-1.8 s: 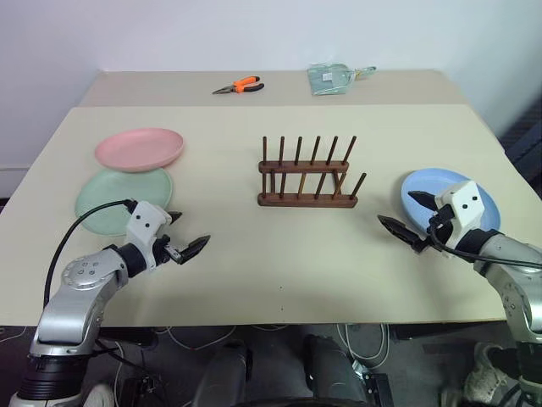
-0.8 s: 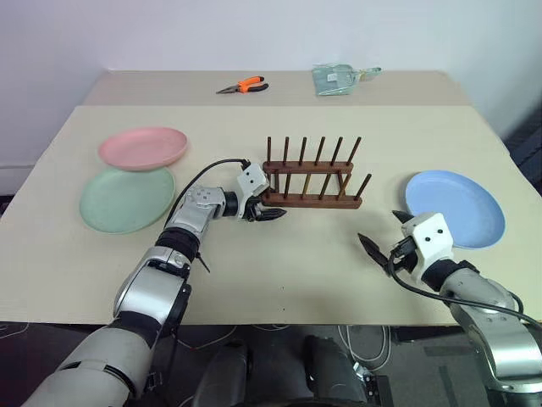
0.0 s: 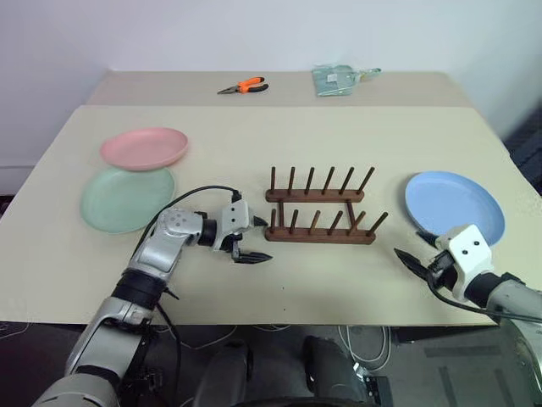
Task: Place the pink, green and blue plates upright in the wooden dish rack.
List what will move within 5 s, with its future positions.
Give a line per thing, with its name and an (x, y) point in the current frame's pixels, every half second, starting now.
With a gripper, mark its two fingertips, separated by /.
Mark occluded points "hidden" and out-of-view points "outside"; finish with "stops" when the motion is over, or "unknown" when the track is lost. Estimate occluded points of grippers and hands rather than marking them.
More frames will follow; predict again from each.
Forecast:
wooden dish rack: (321, 209) (323, 194) (319, 178) (318, 171) (319, 171) (319, 171) (320, 170) (321, 170) (323, 170) (326, 170) (327, 170)
pink plate: (145, 148) (147, 151) (141, 153) (138, 153) (139, 152) (206, 133) (311, 156) (328, 215) (337, 238) stops
blue plate: (455, 209) (452, 210) (447, 208) (444, 207) (446, 208) (447, 207) (447, 207) (448, 207) (451, 208) (454, 210) (456, 211)
left gripper: (268, 225)/(274, 257) (275, 214)/(281, 230) (257, 205)/(270, 209) (173, 181)/(195, 176) (112, 163)/(130, 155) (174, 141)/(181, 138) (261, 116)/(265, 113) (254, 154)/(258, 152) (295, 199)/(300, 200) (309, 224)/(313, 222) (302, 220)/(305, 217)
right gripper: (416, 232)/(394, 248) (377, 220)/(364, 229) (361, 205)/(344, 215) (351, 197)/(329, 217) (341, 195)/(317, 223) (341, 159)/(314, 196) (332, 108)/(309, 157) (351, 110)/(325, 155) (369, 147)/(342, 187) (376, 177)/(349, 213) (375, 178)/(349, 214)

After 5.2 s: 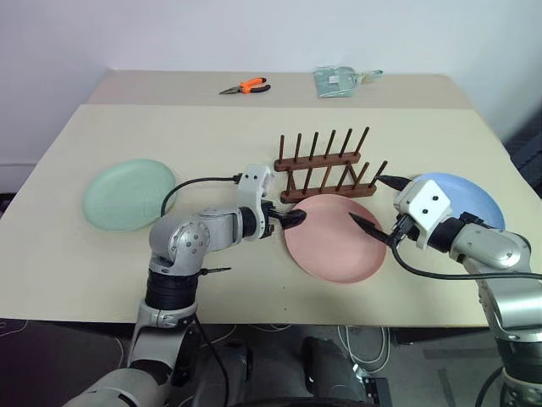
pink plate: (335, 238) (340, 242) (349, 235) (363, 156) (350, 124) (331, 95) (369, 73) (392, 70) (389, 94) (383, 100) (382, 106)
left gripper: (303, 216)/(307, 214) (306, 226)/(310, 222) (308, 210)/(313, 206) (319, 128)/(323, 124) (303, 101)/(307, 98) (282, 81)/(285, 77) (238, 121)/(257, 128) (252, 185)/(273, 210) (290, 211)/(307, 242) (292, 217)/(309, 248) (294, 219)/(311, 251)
right gripper: (375, 176)/(348, 212) (377, 177)/(350, 213) (411, 158)/(377, 195) (490, 83)/(437, 121) (401, 118)/(379, 139) (327, 151)/(330, 155) (364, 113)/(361, 117) (393, 91)/(386, 92) (393, 103)/(387, 104) (395, 111)/(389, 113) (393, 115)/(387, 116)

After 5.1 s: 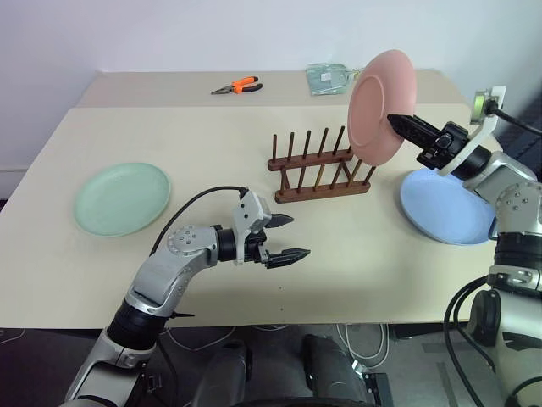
pink plate: (382, 108) (372, 135) (369, 135) (379, 138) (377, 138) (369, 135) (369, 135) (372, 135) (371, 135) (375, 136) (376, 135)
green plate: (122, 199) (123, 199) (119, 200) (137, 190) (190, 158) (284, 101) (307, 87) (325, 88) (335, 108) (337, 133) (338, 138)
left gripper: (295, 220)/(311, 251) (263, 211)/(283, 236) (106, 174)/(142, 165) (102, 210)/(111, 205) (149, 173)/(153, 169) (210, 101)/(218, 96) (131, 82)/(167, 78) (218, 166)/(242, 181) (261, 206)/(280, 230) (261, 205)/(280, 230) (274, 207)/(291, 234)
right gripper: (393, 115)/(387, 116) (387, 118)/(370, 127) (351, 119)/(326, 165) (294, 171)/(278, 214) (287, 167)/(277, 204) (274, 144)/(276, 150) (303, 128)/(296, 135) (332, 104)/(319, 105) (362, 84)/(344, 91) (417, 52)/(375, 76) (439, 188)/(409, 210)

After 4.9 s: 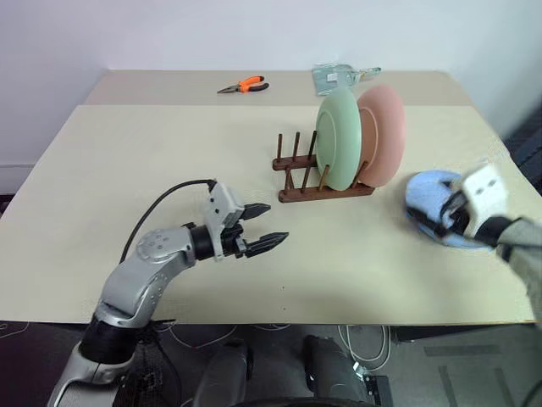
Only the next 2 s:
blue plate: (455, 209) (459, 201) (495, 4) (323, 68) (289, 121)
left gripper: (272, 206)/(290, 233) (282, 210)/(298, 238) (252, 198)/(270, 222) (238, 201)/(257, 223) (235, 201)/(255, 223)
right gripper: (440, 182)/(406, 209) (431, 209)/(423, 215) (483, 2)/(467, 3) (325, 43)/(316, 43) (292, 81)/(285, 81)

